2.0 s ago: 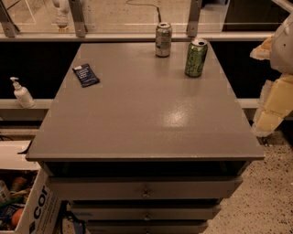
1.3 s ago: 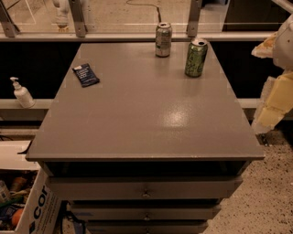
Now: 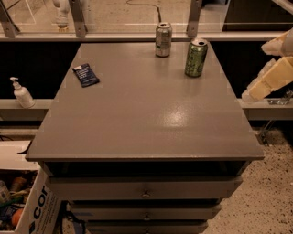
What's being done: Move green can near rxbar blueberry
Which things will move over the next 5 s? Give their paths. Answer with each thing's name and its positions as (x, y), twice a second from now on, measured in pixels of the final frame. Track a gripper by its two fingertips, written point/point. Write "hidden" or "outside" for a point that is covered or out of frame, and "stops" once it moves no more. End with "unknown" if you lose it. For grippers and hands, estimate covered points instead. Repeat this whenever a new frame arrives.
green soda can: (196, 58) (196, 58) (196, 58) (196, 58) (196, 58) (196, 58) (196, 58) (196, 58) (194, 58) (191, 57) (181, 58)
robot gripper with yellow fingers: (244, 98)/(263, 48) (228, 104)/(250, 63) (214, 101)/(241, 66) (211, 101)/(239, 65) (204, 100)/(232, 64) (196, 90)/(226, 58) (186, 81)/(217, 54) (179, 75)/(209, 51) (174, 67)/(201, 49) (179, 61)/(191, 50) (171, 60)/(179, 50)

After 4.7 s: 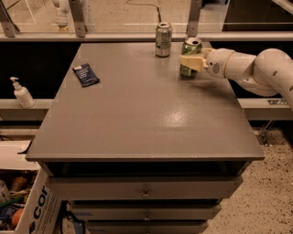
green soda can: (190, 57) (176, 58) (163, 58) (160, 58) (145, 57) (129, 57) (115, 56) (113, 60) (109, 61) (105, 62) (101, 63)
robot gripper with yellow fingers: (180, 59)/(188, 50) (167, 61)/(174, 50) (153, 62)/(160, 50) (150, 61)/(157, 50) (135, 61)/(142, 50) (119, 61)/(125, 49) (106, 61)/(111, 48) (104, 65)/(108, 51) (100, 66)/(105, 53) (96, 66)/(101, 54) (91, 65)/(98, 54)

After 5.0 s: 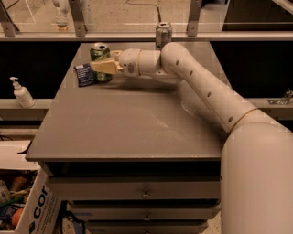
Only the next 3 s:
robot gripper with yellow fingers: (91, 65)/(98, 54) (92, 66)/(98, 55) (92, 66)/(98, 55) (94, 70)/(106, 53) (97, 74)/(114, 52) (105, 77)/(125, 50) (125, 79)/(143, 49)

